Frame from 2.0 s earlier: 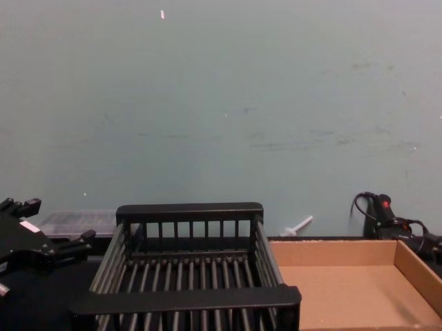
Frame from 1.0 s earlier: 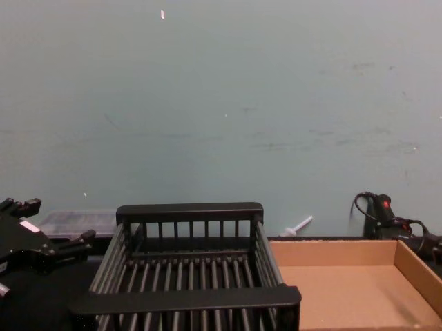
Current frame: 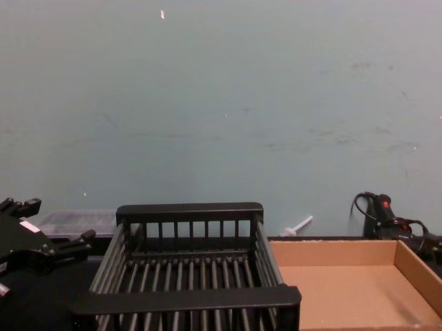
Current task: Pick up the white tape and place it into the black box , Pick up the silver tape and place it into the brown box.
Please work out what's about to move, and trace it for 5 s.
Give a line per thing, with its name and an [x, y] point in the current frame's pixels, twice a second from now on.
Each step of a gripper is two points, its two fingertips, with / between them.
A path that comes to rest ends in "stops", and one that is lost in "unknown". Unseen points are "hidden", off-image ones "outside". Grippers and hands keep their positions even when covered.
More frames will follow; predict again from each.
right gripper: [426, 241]/[441, 217] [425, 239]/[441, 217] [425, 249]/[441, 225] [410, 305]/[441, 282] outside outside outside outside outside outside outside

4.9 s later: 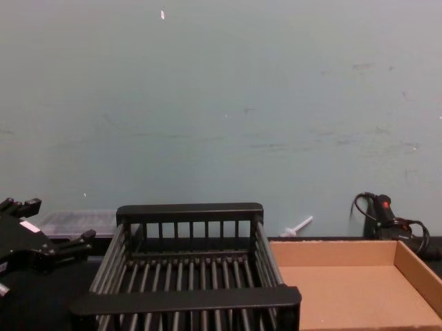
white tape roll: hidden hidden [407, 330] [407, 261] [360, 214] [295, 191] [250, 201] [222, 223] [216, 269] [215, 286] [215, 286]
right gripper: outside outside [428, 322]/[434, 316] [425, 238]/[433, 231] [377, 192]/[384, 186] [311, 171]/[319, 165] [266, 180]/[273, 175] [238, 201]/[245, 196] [223, 212]/[237, 201] [213, 217]/[244, 194] [208, 221]/[251, 190]

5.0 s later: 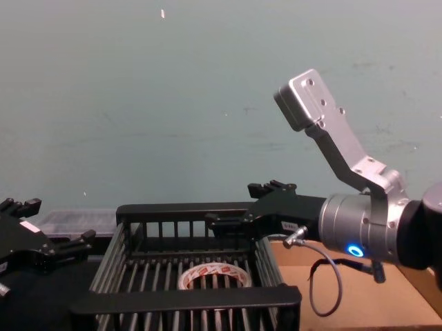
right gripper: [208, 221]/[251, 190] [217, 215]/[259, 184] [268, 208]/[311, 183] [321, 246]/[370, 220] [326, 316]/[377, 291] [338, 330]/[390, 330] outside outside outside outside outside

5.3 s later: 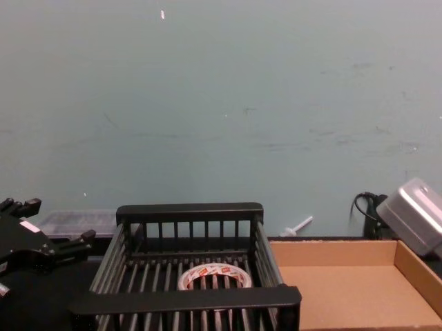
silver tape roll: hidden hidden hidden [345, 330] [367, 283] [365, 225] [349, 214] [338, 230] [337, 246] [339, 265] [340, 277]
right gripper: outside outside outside [347, 319]/[358, 308] [368, 265]/[380, 256] [369, 210]/[380, 203] [355, 201]/[365, 197] [341, 219]/[351, 216] [340, 235]/[350, 231] [336, 238]/[355, 233] [330, 239]/[363, 233]

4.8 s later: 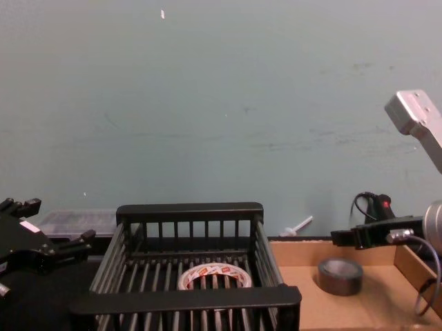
right gripper: [334, 239]/[359, 233] [325, 240]/[368, 232] [325, 241]/[369, 232] [337, 229]/[387, 215] [354, 225]/[403, 202] [359, 237]/[409, 212] [359, 245]/[410, 221] stops

